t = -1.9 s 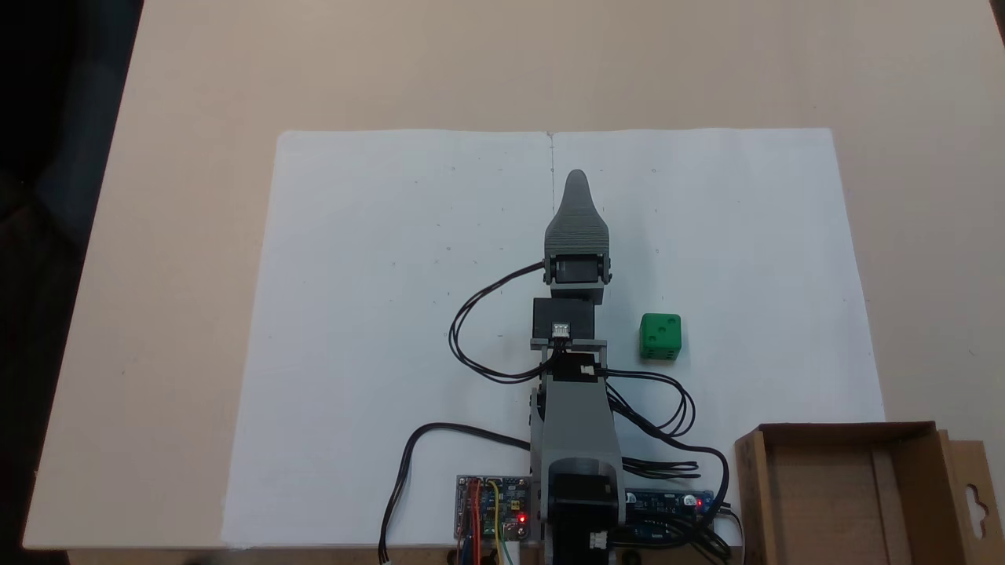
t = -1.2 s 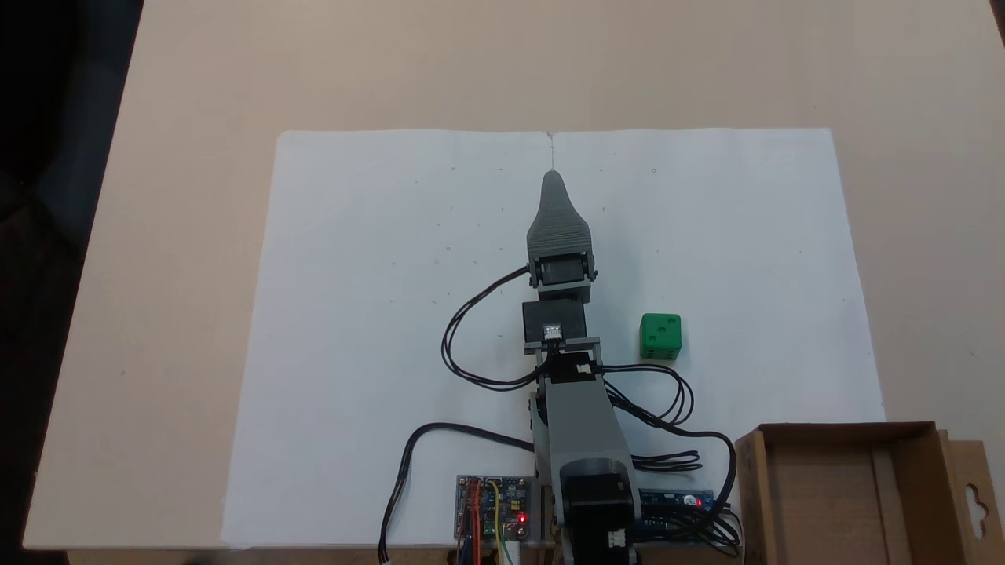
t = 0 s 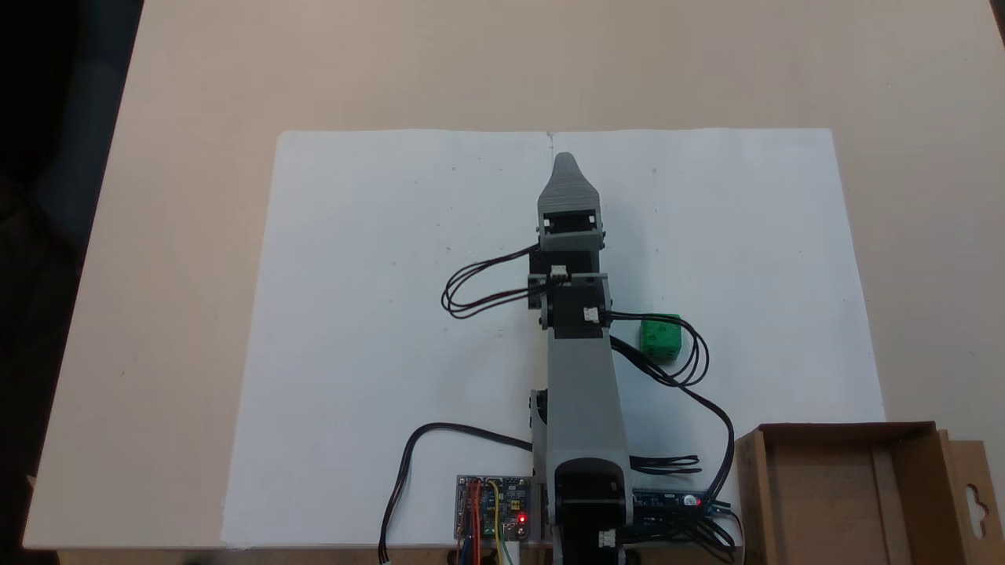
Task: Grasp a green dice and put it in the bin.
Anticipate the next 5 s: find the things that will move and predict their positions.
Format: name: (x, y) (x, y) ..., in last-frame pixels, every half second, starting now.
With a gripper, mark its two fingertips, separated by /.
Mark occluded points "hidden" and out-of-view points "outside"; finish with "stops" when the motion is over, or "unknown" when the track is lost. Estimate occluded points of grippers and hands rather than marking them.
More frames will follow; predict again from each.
grey robot gripper: (564, 155)/(564, 169) (613, 183)/(611, 197) (650, 262)/(644, 274) (660, 305)/(654, 315) (673, 317)/(659, 330) (682, 314)/(657, 336) (688, 303)/(650, 338) (694, 300)/(648, 341) (700, 303)/(651, 344) stops

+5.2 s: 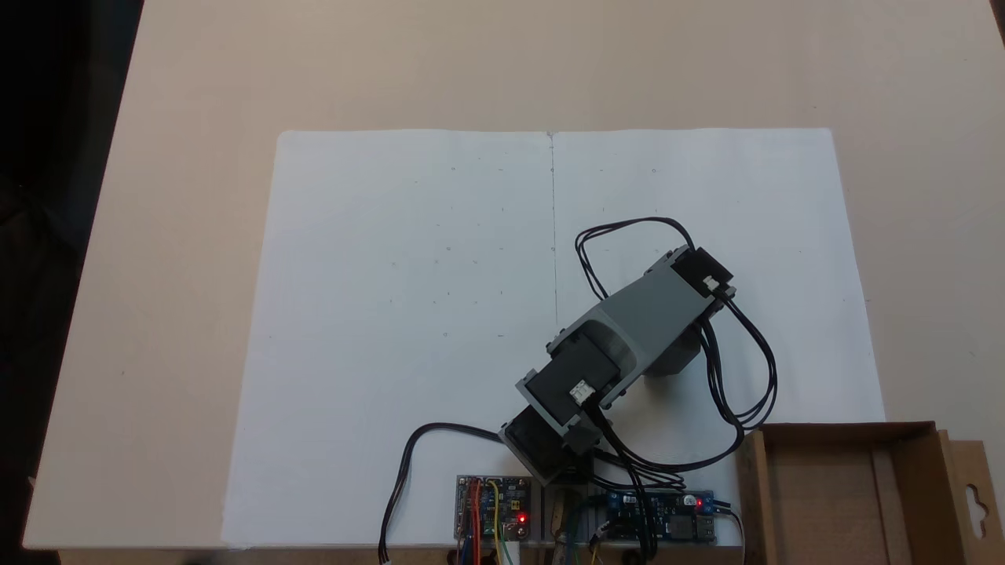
grey robot gripper: (694, 311)/(645, 352) (689, 311)/(643, 352) (685, 315)/(644, 352) (678, 321)/(646, 350) (675, 323)/(647, 348) (674, 323)/(647, 348) (746, 336)/(716, 355) (836, 353)/(801, 364) (906, 382)/(868, 385) (896, 466)/(857, 461) (890, 481)/(839, 472)

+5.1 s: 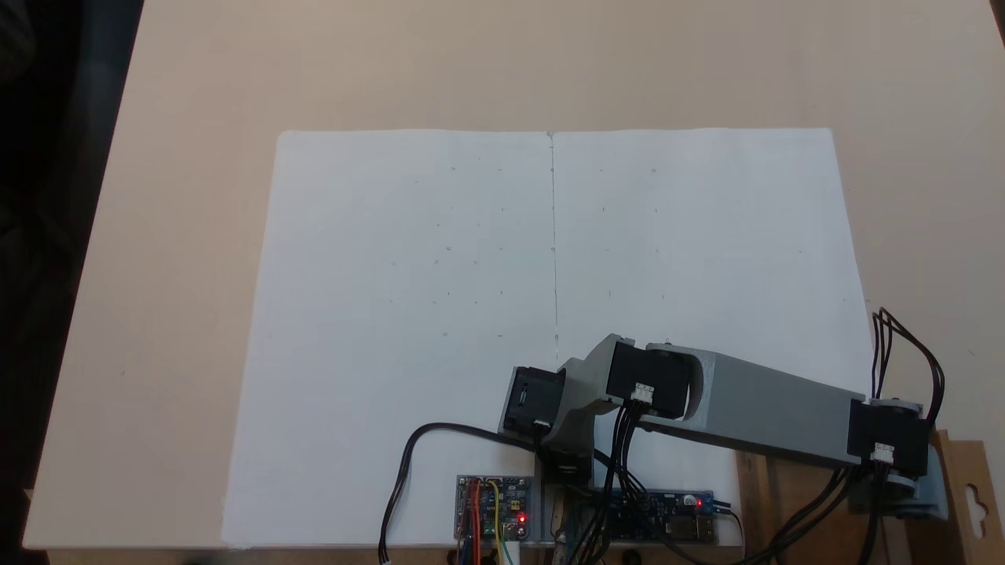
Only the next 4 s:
grey robot gripper: (889, 482)/(835, 472) (809, 356)/(772, 356) (730, 231)/(709, 239) (650, 105)/(645, 122) (581, 197)/(579, 212) (573, 207)/(572, 221) (574, 195)/(572, 210) (575, 182)/(573, 197) (576, 171)/(573, 187)

